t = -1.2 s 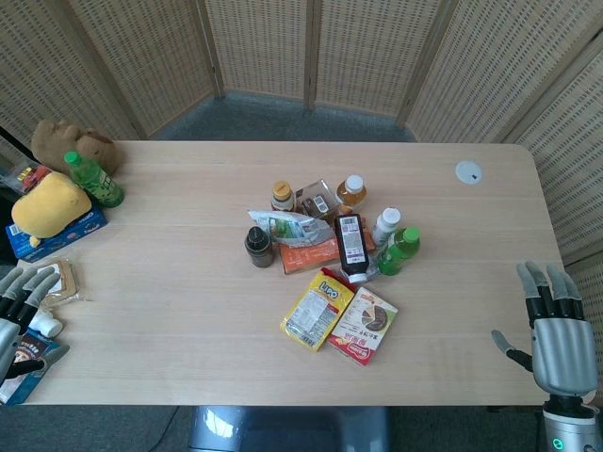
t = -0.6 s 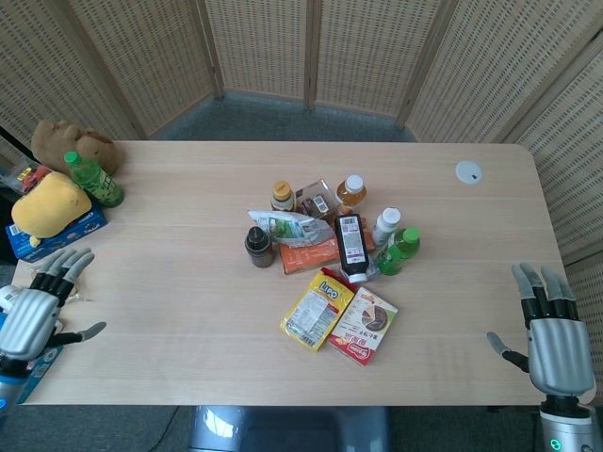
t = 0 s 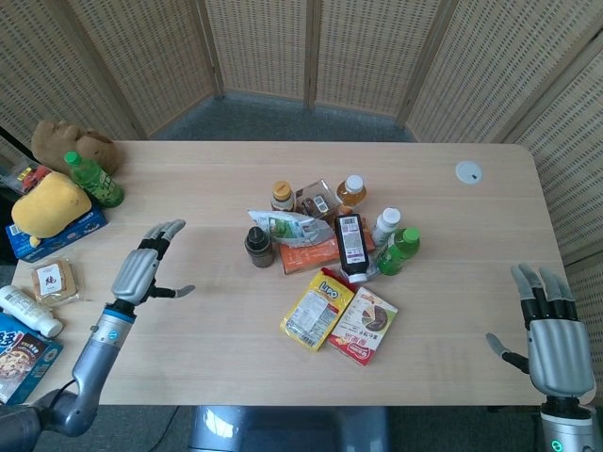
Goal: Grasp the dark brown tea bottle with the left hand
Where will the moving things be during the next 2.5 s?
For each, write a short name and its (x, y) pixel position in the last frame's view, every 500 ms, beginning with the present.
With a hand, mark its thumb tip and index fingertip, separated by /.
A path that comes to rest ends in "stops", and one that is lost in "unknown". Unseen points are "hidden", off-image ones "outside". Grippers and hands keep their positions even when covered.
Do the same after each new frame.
dark brown tea bottle: (259, 247) (259, 247) (259, 247) (261, 247) (255, 257) (245, 228)
left hand: (194, 287)/(185, 222) (237, 282)/(229, 221) (256, 275)/(248, 216) (274, 272)/(265, 216) (275, 267)/(267, 242) (269, 235)/(259, 211)

